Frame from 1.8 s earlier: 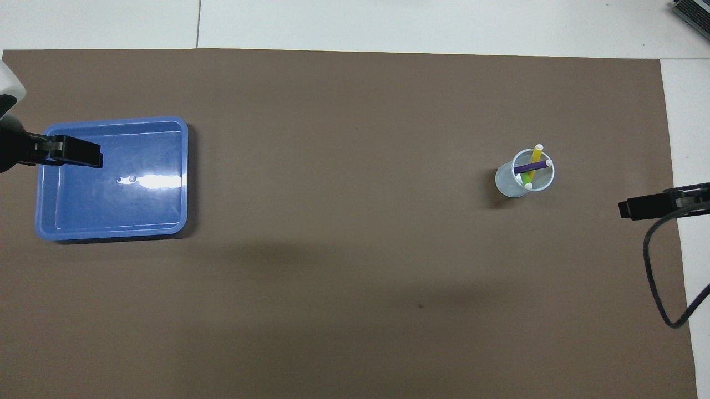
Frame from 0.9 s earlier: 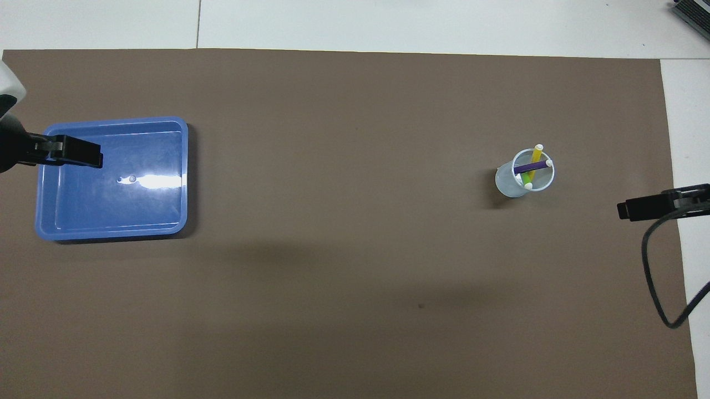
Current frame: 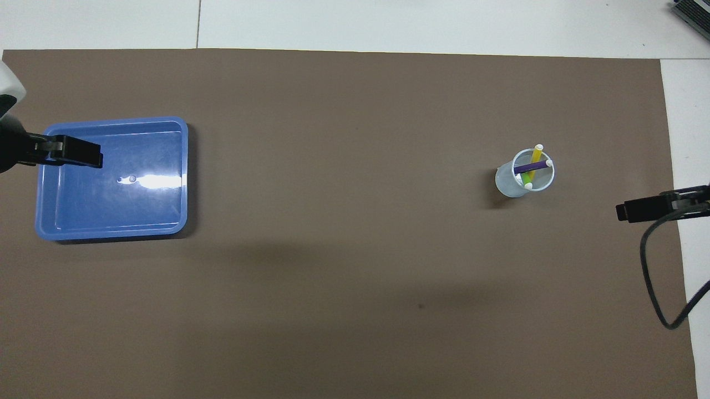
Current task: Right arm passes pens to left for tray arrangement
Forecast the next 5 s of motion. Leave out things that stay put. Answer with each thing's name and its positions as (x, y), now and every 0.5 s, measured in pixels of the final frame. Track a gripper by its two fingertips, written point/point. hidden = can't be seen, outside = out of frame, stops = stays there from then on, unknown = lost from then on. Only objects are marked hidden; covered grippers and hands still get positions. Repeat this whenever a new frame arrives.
robot's right gripper: (682, 204)/(623, 212) (683, 206)/(624, 217) (695, 200)/(637, 213) (677, 202)/(621, 214) (636, 195)/(584, 203) (581, 185)/(532, 196) (557, 174)/(513, 190) (556, 171)/(516, 191) (540, 169)/(505, 193) (540, 175)/(512, 195) (538, 178)/(516, 195)

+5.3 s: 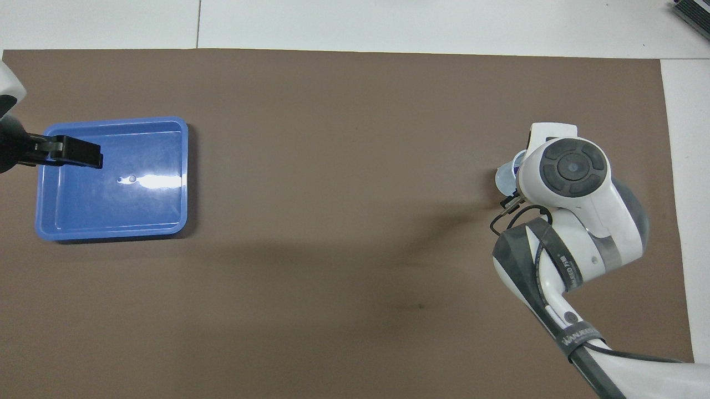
robot's right gripper: (541, 179)/(520, 195) (541, 180)/(522, 194) (539, 181)/(523, 193) (538, 179)/(523, 190) (536, 180)/(524, 190) (536, 181)/(524, 189) (536, 179)/(526, 187) (537, 179)/(525, 188) (542, 179)/(528, 189) stops

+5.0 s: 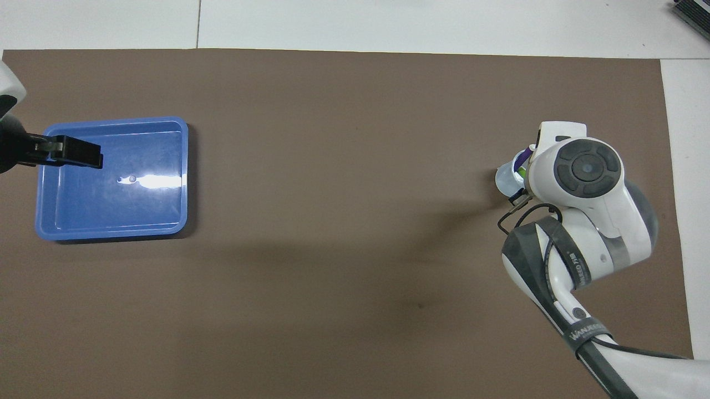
green pen: (527, 176) (533, 174) (551, 176) (569, 177) (569, 181) (536, 182) (493, 176) (442, 168) (393, 168) (354, 168) (315, 170)
robot's left gripper: (96, 160)/(33, 159) (96, 160)/(33, 159) (96, 160)/(33, 159) (96, 160)/(33, 159) (96, 160)/(33, 159) (95, 160)/(33, 158) (93, 166)/(31, 170) (150, 171)/(104, 204) (190, 176)/(164, 217) (212, 143)/(203, 193) (273, 136)/(268, 185)
robot's right gripper: (539, 181)/(531, 187) (544, 179)/(536, 184) (564, 176)/(556, 182) (592, 181)/(583, 186) (608, 185)/(599, 191) (571, 190)/(561, 192) (523, 184)/(514, 182) (461, 177)/(452, 173) (397, 175)/(388, 169) (372, 180)/(363, 173) (332, 182)/(323, 176)

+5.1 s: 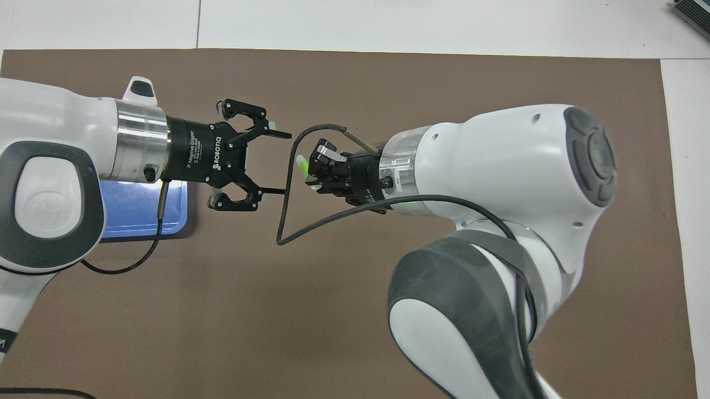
green pen: (306, 171) (294, 178) (295, 177) (295, 178) (295, 180) (282, 176) (248, 174) (198, 173) (140, 162) (88, 169) (73, 163)
robot's left gripper: (286, 136)/(281, 187) (291, 149)/(283, 194) (295, 158)/(288, 192) (298, 164)/(292, 191) (297, 173)/(295, 183) (292, 170)/(290, 180) (255, 170)/(251, 179) (199, 167)/(192, 171) (147, 158)/(139, 160) (90, 166)/(81, 167) (75, 159)/(67, 161)
robot's right gripper: (321, 185)/(312, 179) (308, 192)/(299, 186) (309, 192)/(300, 186) (309, 193)/(300, 186) (311, 190)/(302, 184) (325, 196)/(296, 175) (407, 181)/(360, 153) (515, 161)/(464, 151) (570, 143)/(524, 152) (554, 132)/(518, 156) (543, 123)/(519, 158)

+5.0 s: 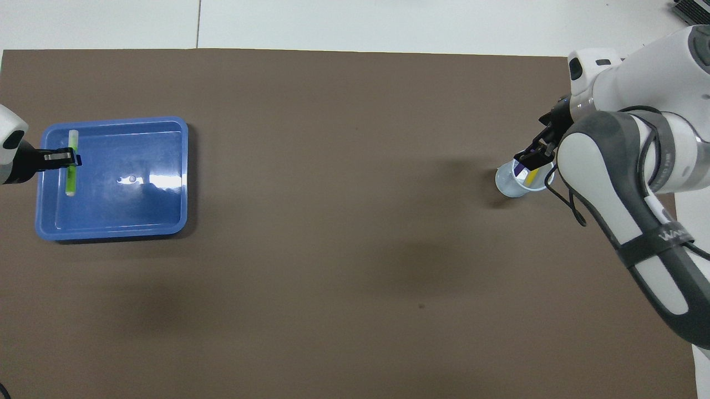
green pen: (72, 163) (79, 168) (67, 170) (69, 178) (72, 182) (74, 184) stops
robot's left gripper: (76, 159)/(67, 160) (81, 165)/(73, 166) (68, 167)/(60, 167) (72, 175)/(64, 176) (77, 180)/(69, 181) (77, 180)/(69, 181) (76, 179)/(68, 179) (83, 180)/(65, 181) (85, 178)/(58, 180) (86, 172)/(52, 175) (94, 162)/(55, 166)
robot's right gripper: (542, 123)/(520, 157) (537, 130)/(520, 166) (543, 134)/(528, 169) (538, 138)/(525, 169) (534, 144)/(526, 165) (536, 145)/(528, 164) (534, 147)/(528, 163) (534, 148)/(528, 163) stops

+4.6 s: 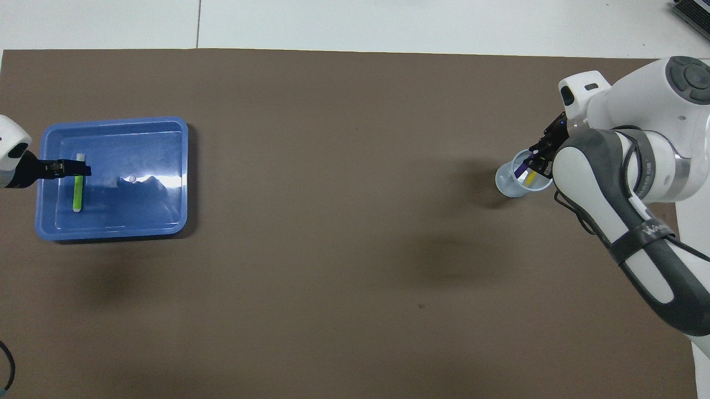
purple pen: (522, 167) (522, 168) (523, 168) (526, 169) (543, 169) (562, 170) (534, 171) (416, 173) (355, 169) (315, 167) (312, 167)
robot's left gripper: (85, 170)/(51, 173) (95, 159)/(55, 162) (93, 156)/(52, 158) (103, 160)/(61, 158) (112, 171)/(71, 168) (145, 174)/(109, 183) (185, 178)/(154, 204) (214, 167)/(194, 208) (246, 153)/(233, 203) (279, 150)/(270, 201) (288, 142)/(285, 184)
robot's right gripper: (533, 151)/(528, 163) (534, 153)/(529, 163) (535, 155)/(531, 163) (538, 157)/(534, 165) (555, 156)/(550, 163) (586, 157)/(581, 165) (559, 157)/(551, 162) (439, 164)/(430, 163) (374, 161)/(365, 158) (327, 165)/(318, 161) (329, 163)/(320, 159)

